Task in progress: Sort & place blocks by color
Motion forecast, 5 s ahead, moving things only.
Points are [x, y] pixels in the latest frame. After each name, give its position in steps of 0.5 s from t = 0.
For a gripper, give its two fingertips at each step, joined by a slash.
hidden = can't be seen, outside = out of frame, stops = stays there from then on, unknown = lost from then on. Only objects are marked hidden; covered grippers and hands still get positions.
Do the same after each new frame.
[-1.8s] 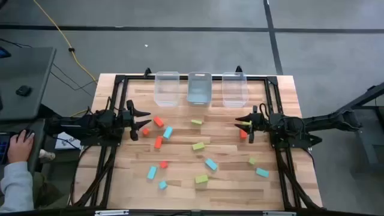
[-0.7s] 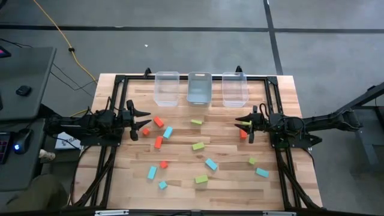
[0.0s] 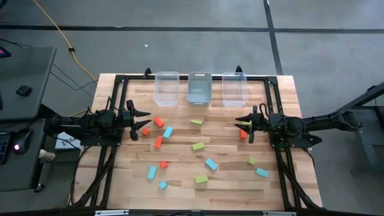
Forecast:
robot's right gripper: [234, 124]/[235, 119] [234, 124]/[235, 119] [234, 124]/[235, 119] [234, 124]/[235, 119] [234, 124]/[235, 119] [234, 124]/[235, 119] [234, 124]/[235, 119] [234, 124]/[235, 119] [234, 123]/[235, 119] [235, 117]/[236, 113] [242, 106]/[245, 101]

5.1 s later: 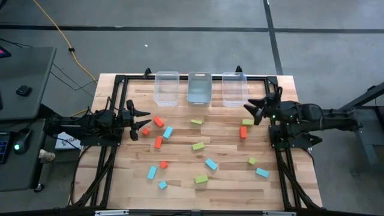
robot's right gripper: [244, 105]/[248, 100] [244, 115]/[250, 114] [240, 126]/[248, 126] [241, 132]/[249, 131] [240, 133]/[248, 132] [240, 134]/[245, 133] [238, 134]/[242, 132] [225, 114]/[229, 112] [231, 88]/[234, 85] [234, 83]/[238, 82] [231, 92]/[234, 90]

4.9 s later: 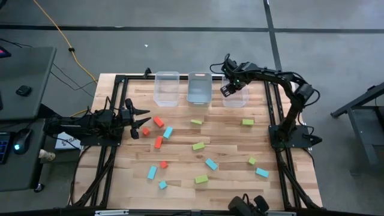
robot's left gripper: [150, 112]/[151, 118] [150, 111]/[151, 116] [149, 109]/[151, 116] [149, 108]/[151, 116] [146, 101]/[149, 108] [154, 100]/[159, 106] [165, 111]/[171, 116] [166, 120]/[172, 124] [166, 126]/[173, 130] stops
robot's right gripper: [231, 91]/[235, 89] [231, 93]/[235, 90] [230, 90]/[234, 86] [227, 73]/[232, 70] [228, 68]/[233, 64] stops

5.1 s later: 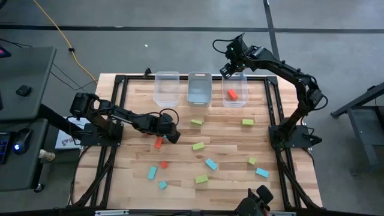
blue rectangular block: [168, 132] [168, 132] hidden hidden hidden hidden hidden hidden [167, 95] stops
robot's left gripper: [168, 129]/[173, 132] [170, 130]/[173, 131] [182, 118]/[184, 120] [181, 95]/[183, 97] [170, 79]/[172, 81] [167, 84]/[169, 86] [169, 92]/[171, 94] [168, 93]/[171, 95] [167, 91]/[171, 95] [167, 83]/[171, 87] [163, 86]/[166, 91]
robot's right gripper: [228, 68]/[233, 64] [228, 68]/[233, 64] [228, 68]/[233, 64] [228, 68]/[232, 64] [226, 67]/[231, 62] [226, 67]/[231, 62] [226, 69]/[231, 65] [223, 75]/[228, 71] [224, 86]/[228, 82] [217, 100]/[221, 94] [207, 113]/[210, 107]

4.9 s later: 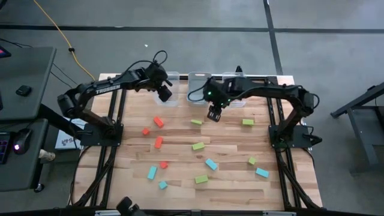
robot's left gripper: [162, 85]/[166, 89] [161, 93]/[165, 98] [159, 90]/[163, 95] [158, 88]/[162, 93] stops
robot's right gripper: [210, 111]/[213, 105] [201, 121]/[202, 115] [196, 127]/[197, 121] [195, 125]/[196, 119] [196, 125]/[197, 120] [197, 124]/[197, 123] [197, 114]/[197, 113] [198, 84]/[199, 83] [201, 83]/[201, 82] [200, 95]/[201, 94] [200, 96]/[201, 93]

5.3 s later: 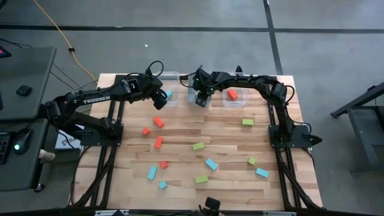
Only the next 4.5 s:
robot's left gripper: [157, 87]/[161, 93] [155, 88]/[160, 94] [152, 99]/[157, 106] [149, 108]/[154, 115] [144, 116]/[150, 123] [144, 121]/[149, 128] [141, 124]/[147, 131] [143, 126]/[148, 133] stops
robot's right gripper: [199, 97]/[201, 93] [195, 88]/[198, 83] [200, 86]/[202, 80] [203, 90]/[205, 84] [207, 93]/[209, 87] stops

